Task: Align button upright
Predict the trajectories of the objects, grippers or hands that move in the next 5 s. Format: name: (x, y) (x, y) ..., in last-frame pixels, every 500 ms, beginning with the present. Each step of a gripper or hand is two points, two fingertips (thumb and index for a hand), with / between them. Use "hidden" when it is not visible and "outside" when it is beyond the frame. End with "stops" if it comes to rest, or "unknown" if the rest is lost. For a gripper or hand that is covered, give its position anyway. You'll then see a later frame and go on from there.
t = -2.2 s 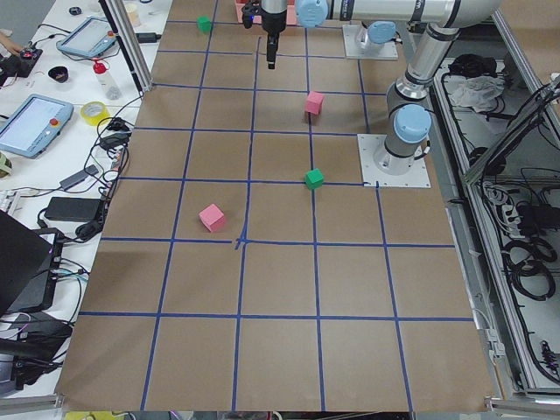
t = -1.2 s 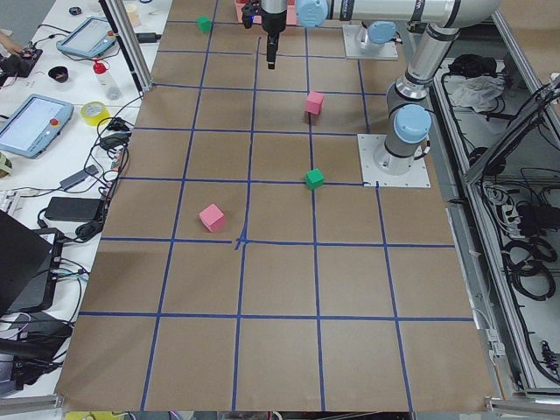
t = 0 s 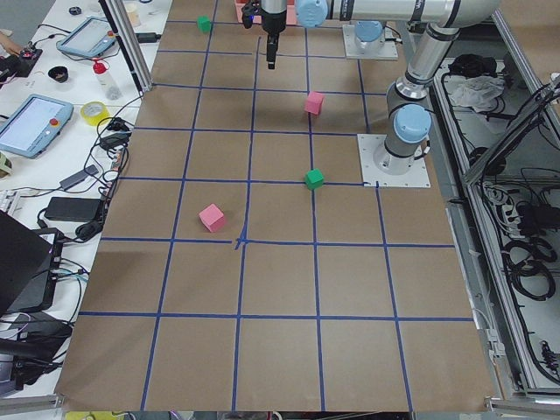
robot's right gripper: outside outside (263, 2)/outside (269, 11)/(271, 1) (271, 15)/(273, 4) (272, 16)/(274, 9) (269, 7)/(270, 3) outside outside (244, 39)/(245, 35) (245, 73)/(245, 70)

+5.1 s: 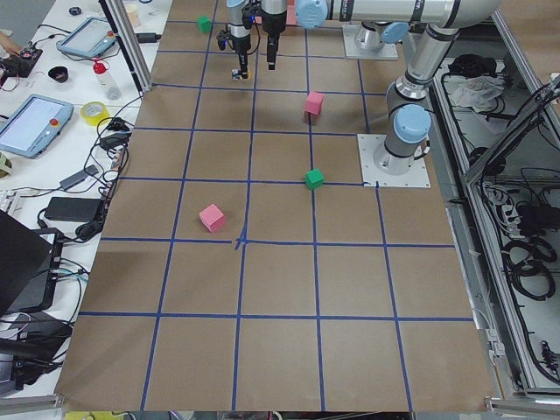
yellow-capped push button: (241, 74) (242, 81) (243, 87) stops
person's hand: (20, 50)/(18, 55) (20, 50)/(18, 55) (20, 50)/(18, 55) (20, 50)/(18, 55) (20, 50)/(18, 55) (20, 50)/(18, 55) (21, 49)/(19, 54) (23, 47)/(20, 53) (25, 46)/(21, 51) (19, 32)/(20, 37) (29, 32)/(26, 40)
robot's left gripper: (272, 70)/(274, 54) (272, 70)/(274, 54) (272, 70)/(274, 54) (272, 70)/(274, 54) (272, 70)/(274, 54) (268, 79)/(271, 62) (266, 85)/(270, 70) (268, 92)/(272, 78) (262, 93)/(265, 79) (258, 95)/(259, 81) (253, 94)/(253, 81)
robot's right gripper: (246, 79)/(246, 75) (242, 95)/(242, 91) (247, 96)/(247, 92) (248, 94)/(248, 87) (246, 73)/(247, 61) (250, 27)/(253, 15) (257, 10)/outside (259, 5)/outside outside stops

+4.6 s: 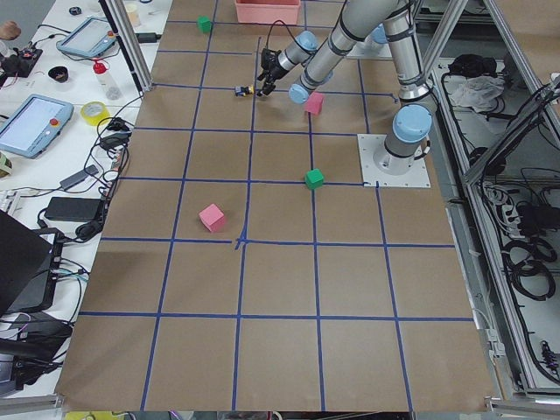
yellow-capped push button: (244, 90) (244, 90) (244, 90) (244, 90) (244, 89) (243, 81) (243, 73) (246, 71) (253, 72) (256, 75) (257, 79)
person's hand: (18, 30)/(19, 34) (31, 33)/(28, 41) (29, 38)/(26, 46) (25, 44)/(22, 51) (21, 49)/(19, 55) stops
robot's left gripper: (258, 96)/(258, 82) (252, 94)/(253, 81) (251, 94)/(252, 82) (251, 95)/(251, 86) (251, 95)/(251, 88) (248, 86)/(249, 79) (248, 76)/(248, 70) (258, 76)/(258, 70) (265, 72)/(264, 65) (263, 76)/(260, 69) (263, 77)/(260, 70)

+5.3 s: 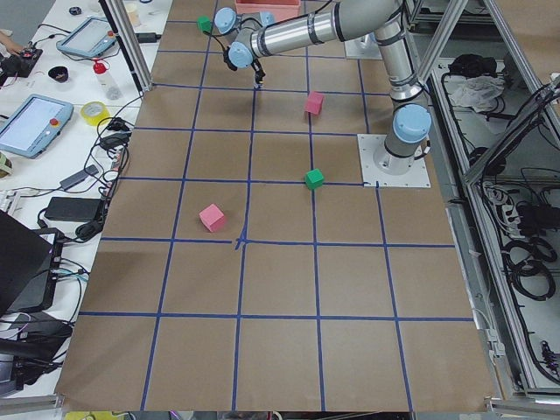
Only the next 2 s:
robot's left gripper: (264, 77)/(260, 70) (265, 77)/(258, 63) (272, 65)/(267, 49) (282, 61)/(284, 45) (262, 66)/(265, 49)

